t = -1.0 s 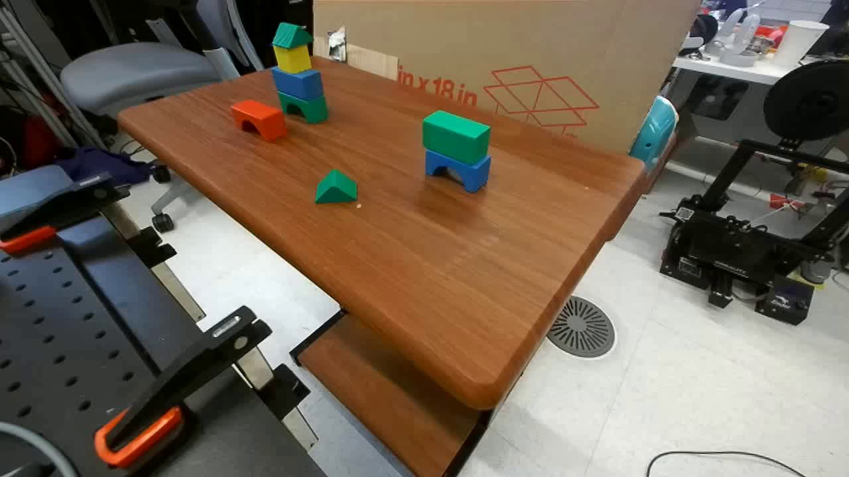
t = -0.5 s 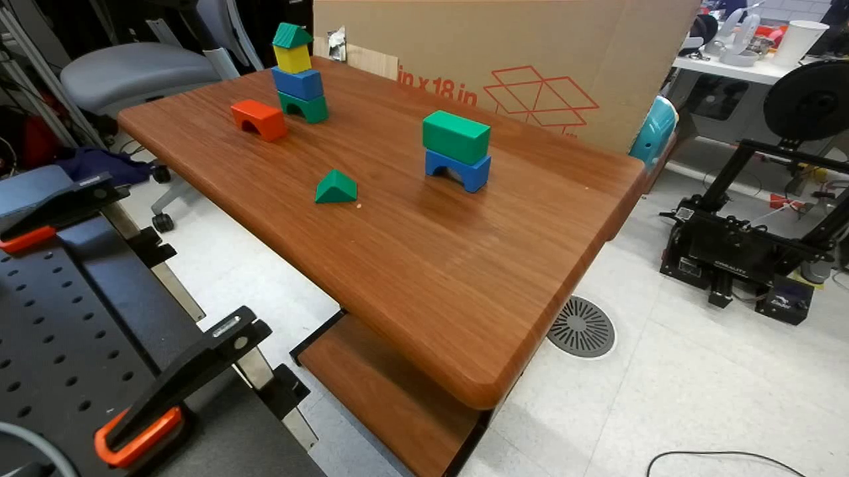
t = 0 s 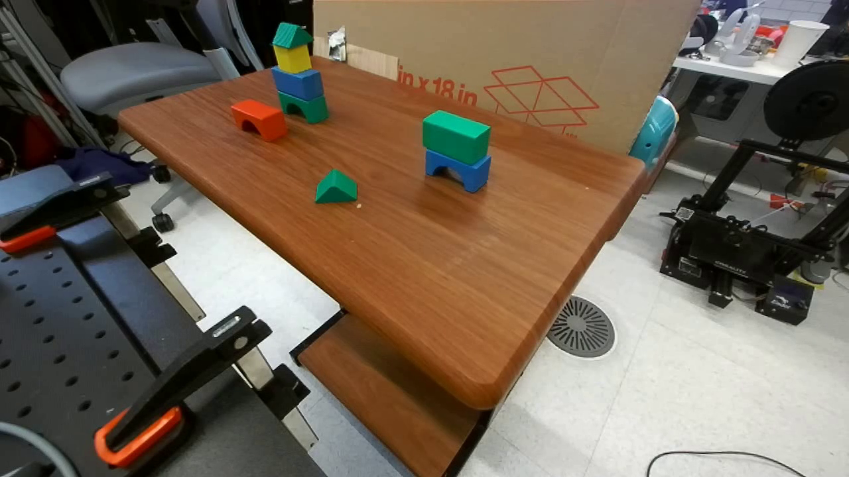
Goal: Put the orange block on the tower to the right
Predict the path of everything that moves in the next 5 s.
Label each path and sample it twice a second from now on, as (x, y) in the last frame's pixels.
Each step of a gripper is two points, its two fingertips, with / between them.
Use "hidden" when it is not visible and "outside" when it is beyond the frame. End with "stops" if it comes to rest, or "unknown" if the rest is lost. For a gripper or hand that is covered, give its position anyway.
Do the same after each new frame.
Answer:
orange arch block: (259, 121) (259, 121) (259, 121) (259, 121) (259, 121) (259, 121) (259, 121) (258, 120) (256, 116) (267, 110) (329, 93)
black robot gripper: outside outside outside outside (186, 64)/(237, 80) (215, 79)/(265, 94) (233, 100)/(278, 113) (237, 112)/(276, 125) (237, 108)/(274, 124) (248, 102)/(285, 120) (309, 84)/(352, 105)

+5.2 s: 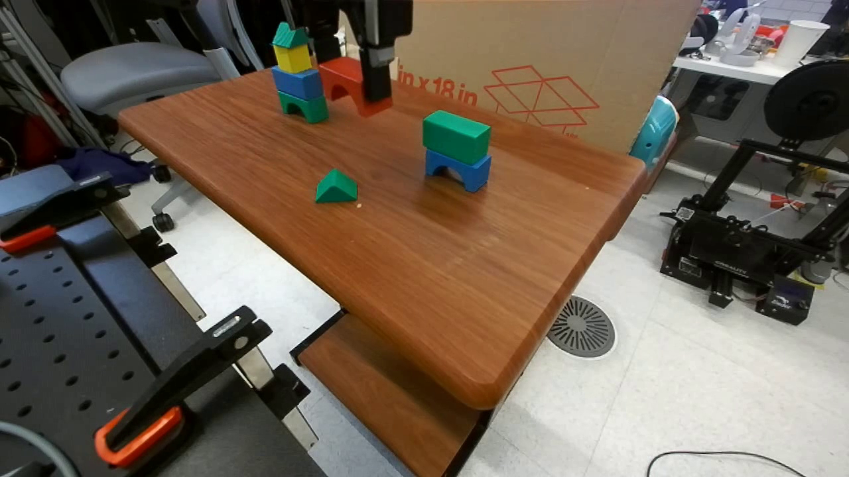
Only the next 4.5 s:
orange arch block: (354, 86) (396, 76) (440, 83) (477, 95) (481, 97) (463, 99) (454, 102) stops
black robot gripper: (333, 77)/(378, 99) (369, 72)/(427, 89) (409, 81)/(476, 95) (443, 93)/(515, 108) (446, 95)/(518, 109) (430, 97)/(495, 111) (423, 100)/(485, 114) (419, 100)/(492, 116) (406, 75)/(495, 91) (394, 33)/(486, 48)

